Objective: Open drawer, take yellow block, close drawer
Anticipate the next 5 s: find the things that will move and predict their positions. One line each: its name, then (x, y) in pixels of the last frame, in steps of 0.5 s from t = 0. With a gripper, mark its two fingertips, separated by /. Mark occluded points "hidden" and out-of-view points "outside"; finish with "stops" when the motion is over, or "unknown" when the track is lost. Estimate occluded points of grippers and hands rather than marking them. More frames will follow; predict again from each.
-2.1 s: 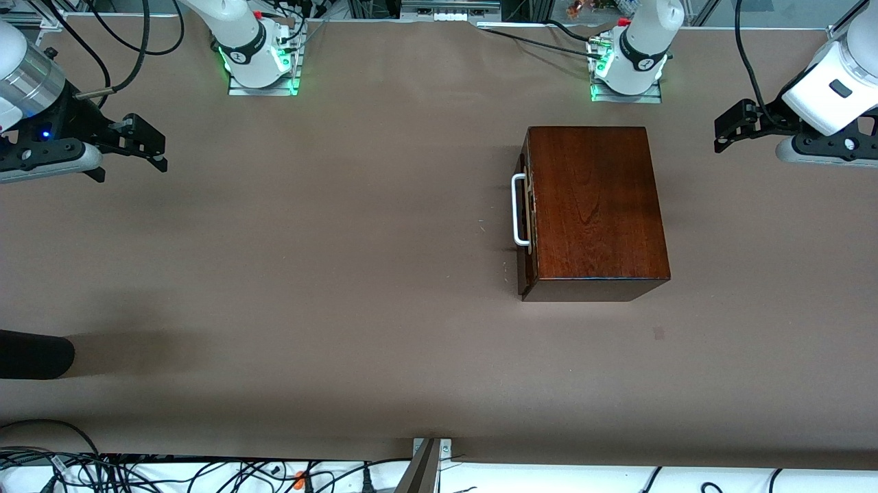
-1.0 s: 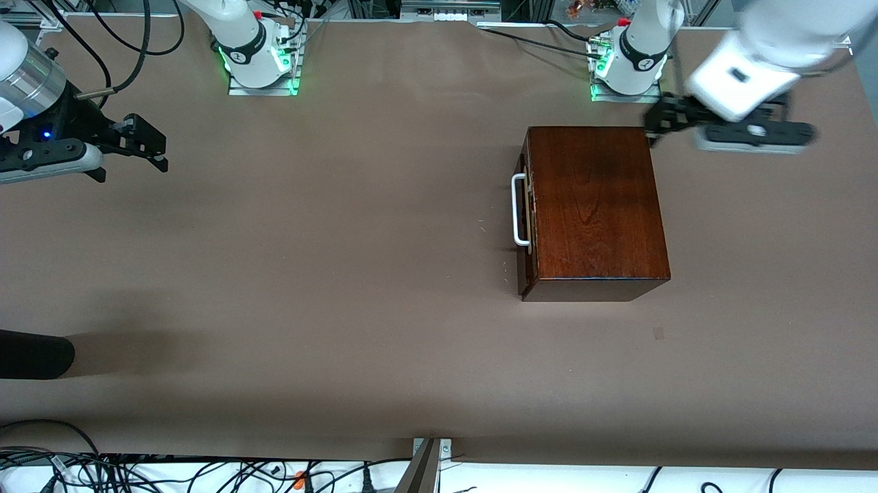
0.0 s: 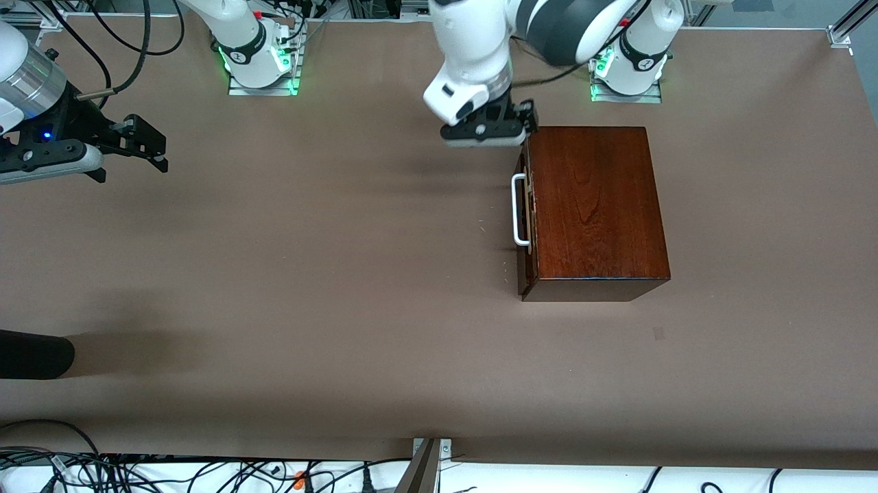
wooden drawer with white handle: (584, 210) (584, 210) (584, 210) (584, 210) (584, 210) (566, 210) (543, 210) (523, 210) stops
yellow block: hidden hidden hidden hidden hidden (530, 200) (509, 200) (487, 200) stops
robot's left gripper: (474, 142)/(520, 140) (474, 184)/(515, 182) (484, 202)/(523, 200) (484, 208)/(522, 205) (482, 213)/(519, 210) (460, 210)/(497, 206) (435, 203)/(471, 201) (413, 200)/(450, 198) (397, 197)/(436, 196) (451, 195)/(500, 189) (561, 224)/(614, 214)
robot's right gripper: (106, 178)/(163, 168) (106, 178)/(163, 169) (107, 178)/(164, 169) (108, 179)/(165, 170) (108, 179)/(165, 170) (108, 179)/(165, 170) (108, 179)/(164, 170) (108, 179)/(164, 170) (105, 182)/(161, 173) (120, 194)/(174, 186) (203, 198)/(249, 173)

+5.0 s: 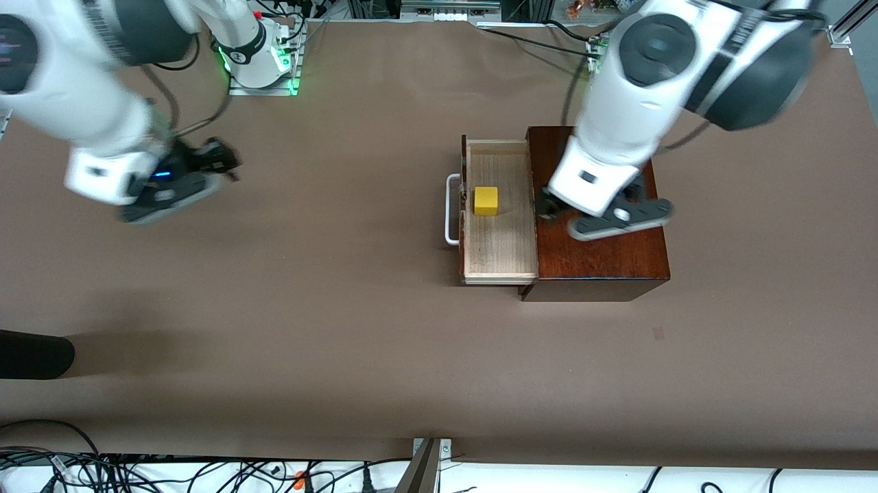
yellow block: (486, 200) (486, 200) (486, 200) (486, 200) (486, 200) (486, 200) (484, 204) (455, 207) (330, 251) (255, 270) (264, 270)
robot's left gripper: (553, 220)/(606, 210) (645, 229)/(700, 225) (726, 194)/(786, 197) (727, 171)/(786, 175) (728, 165)/(788, 172) (729, 165)/(789, 172) (729, 165)/(789, 172) (729, 165)/(789, 172) (718, 166)/(778, 175) (619, 158)/(672, 179) (510, 140)/(546, 176)
robot's right gripper: (189, 199)/(236, 177) (359, 185)/(382, 147) (450, 195)/(457, 157) (481, 208)/(483, 172) (483, 217)/(485, 182) (483, 217)/(484, 184) (484, 217)/(485, 197) (452, 218)/(457, 195) (304, 263)/(325, 240) (234, 275)/(258, 264) (252, 271)/(273, 266)

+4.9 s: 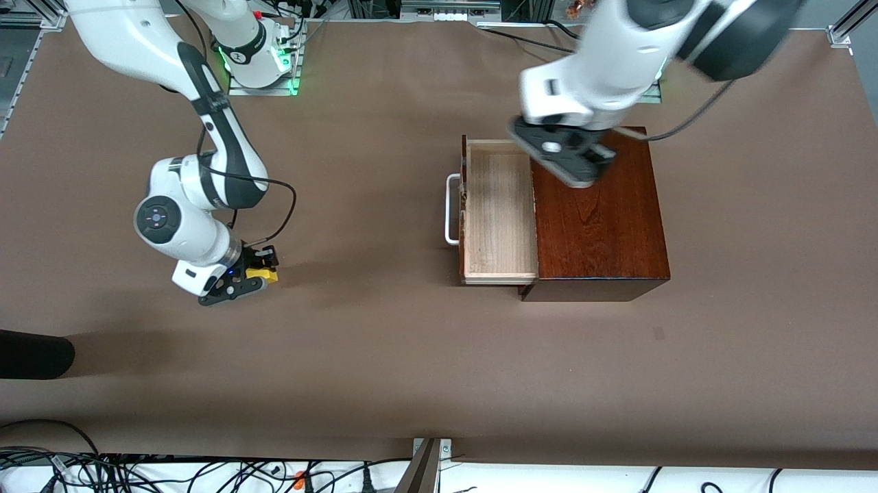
wooden drawer with white handle: (521, 210) (521, 210) (521, 210) (521, 210) (535, 210) (552, 210) (576, 210) (584, 210) stops
robot's left gripper: (533, 143)/(575, 175) (463, 136)/(475, 179) (436, 155)/(430, 193) (446, 175)/(440, 211) (457, 183)/(452, 219) (486, 190)/(486, 228) (511, 192)/(514, 231) (523, 193)/(529, 232) (492, 191)/(516, 226) (524, 168)/(574, 187) (620, 164)/(682, 167)
robot's right gripper: (249, 275)/(271, 269) (255, 265)/(276, 262) (220, 268)/(259, 263) (152, 206)/(201, 199) (135, 201)/(187, 193) (121, 201)/(176, 194) stops

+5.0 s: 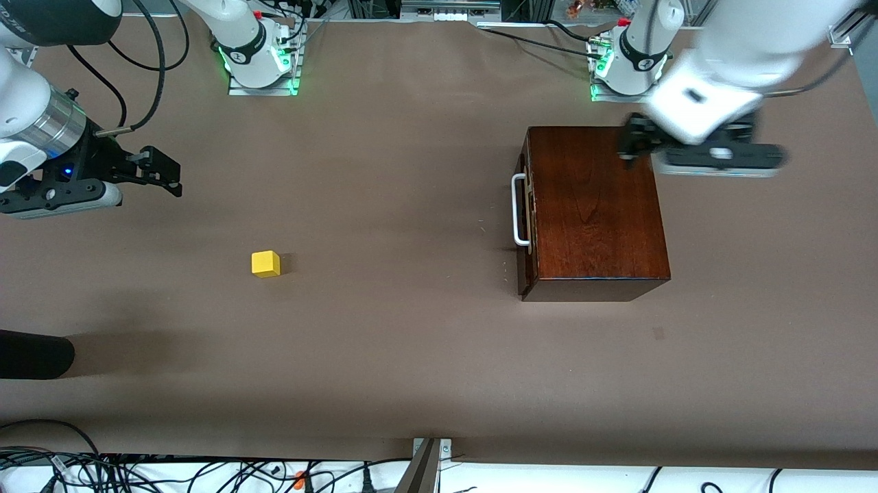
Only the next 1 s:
robot's left gripper: (626, 164)/(688, 167) (714, 164)/(774, 162) (731, 162)/(789, 165)

